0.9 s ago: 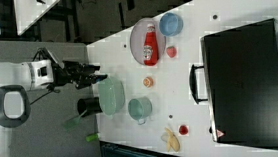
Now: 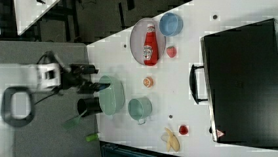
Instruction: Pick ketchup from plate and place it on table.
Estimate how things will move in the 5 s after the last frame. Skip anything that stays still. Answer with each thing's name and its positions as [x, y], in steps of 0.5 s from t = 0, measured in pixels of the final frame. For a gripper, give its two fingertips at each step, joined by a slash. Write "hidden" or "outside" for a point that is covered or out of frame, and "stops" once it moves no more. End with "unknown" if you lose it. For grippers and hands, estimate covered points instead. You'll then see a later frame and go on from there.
red ketchup bottle: [150, 46] [150, 46] [150, 46] [150, 46] [150, 46] [149, 46] [146, 49] [126, 49] [127, 56] [143, 71] [158, 85]
black robot gripper: [98, 71]/[110, 85] [114, 64]/[125, 73] [130, 57]/[140, 62] [145, 50]/[154, 51] [147, 45]/[158, 46] [148, 45]/[157, 46] [146, 49]/[154, 49] [127, 48]/[135, 49] [129, 56]/[137, 56] [144, 71]/[152, 71] [159, 85]/[167, 86]

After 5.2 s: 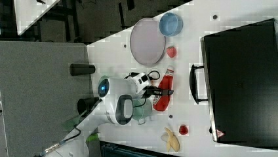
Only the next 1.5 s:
red ketchup bottle: [164, 91] [167, 90] [169, 90] [172, 89]
black robot gripper: [165, 91]/[173, 92] [143, 77]/[153, 82] [121, 64]/[133, 72] [102, 52]/[115, 63]

